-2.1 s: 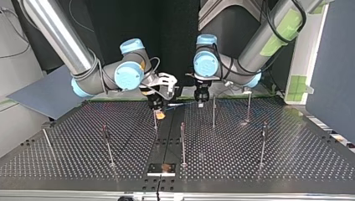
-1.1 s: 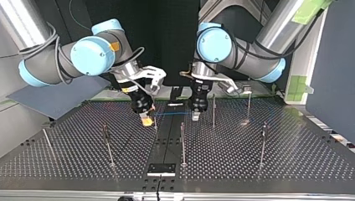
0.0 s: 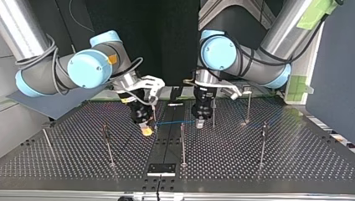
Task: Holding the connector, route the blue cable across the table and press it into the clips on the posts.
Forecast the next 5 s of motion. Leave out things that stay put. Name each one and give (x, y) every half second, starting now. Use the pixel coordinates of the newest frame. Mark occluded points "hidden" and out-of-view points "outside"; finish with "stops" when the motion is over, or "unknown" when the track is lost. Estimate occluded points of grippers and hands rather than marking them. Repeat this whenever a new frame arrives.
blue cable: (216, 112) (215, 114) (212, 116) (208, 116) (203, 115) (201, 115) stops
robot's left gripper: (199, 127) (200, 136) (202, 144) (204, 139) (196, 122) (188, 116) (169, 115) (155, 118) (157, 130) (158, 137) (156, 143)
robot's right gripper: (150, 126) (149, 129) (140, 135) (135, 136) (132, 137) (128, 138) stops

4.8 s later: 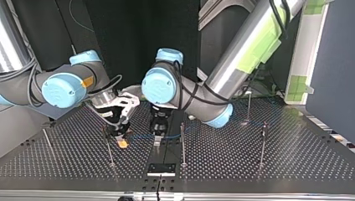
blue cable: (200, 115) (200, 115) (200, 115) (200, 114) (200, 112) (200, 111) stops
robot's left gripper: (156, 140) (159, 142) (163, 135) (162, 127) (166, 120) (175, 115) (171, 101) (171, 90) (171, 80) (170, 82) (167, 88)
robot's right gripper: (127, 139) (127, 139) (129, 136) (133, 124) (134, 111) (136, 102) (136, 99) (137, 94) (133, 91) stops

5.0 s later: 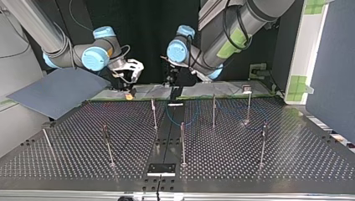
blue cable: (198, 109) (199, 110) (199, 110) (198, 111) (195, 111) (193, 112) (193, 112) stops
robot's left gripper: (167, 88) (163, 102) (162, 104) (164, 112) (171, 116) (172, 111) (165, 104) (155, 89) (138, 92) (139, 92) (133, 94)
robot's right gripper: (131, 93) (129, 96) (125, 98) (123, 98) (118, 102) (114, 103) (113, 103) (112, 103) (107, 104) (101, 108) (102, 107)

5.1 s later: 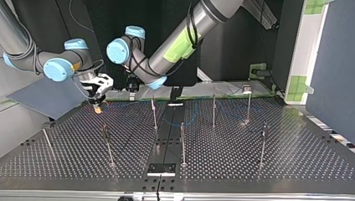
blue cable: (191, 113) (191, 113) (191, 113) (191, 113) (189, 113) (187, 115) (185, 115) (182, 116) stops
robot's left gripper: (132, 97) (134, 103) (131, 109) (132, 108) (133, 109) (125, 112) (121, 112) (122, 121) (127, 136) (125, 135) (128, 128)
robot's right gripper: (102, 107) (103, 107) (103, 107) (103, 107) (97, 115) (82, 125) (80, 124) (75, 129) (79, 128) (75, 133) (75, 134)

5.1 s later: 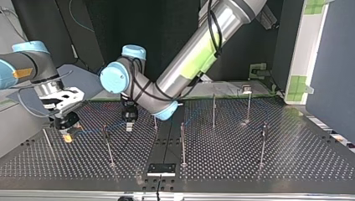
robot's left gripper: (129, 126) (124, 117) (120, 118) (117, 113) (126, 102) (138, 88) (146, 79) (154, 71) (164, 69) (184, 72) (197, 69)
robot's right gripper: (75, 134) (77, 133) (78, 133) (81, 133) (83, 132) stops

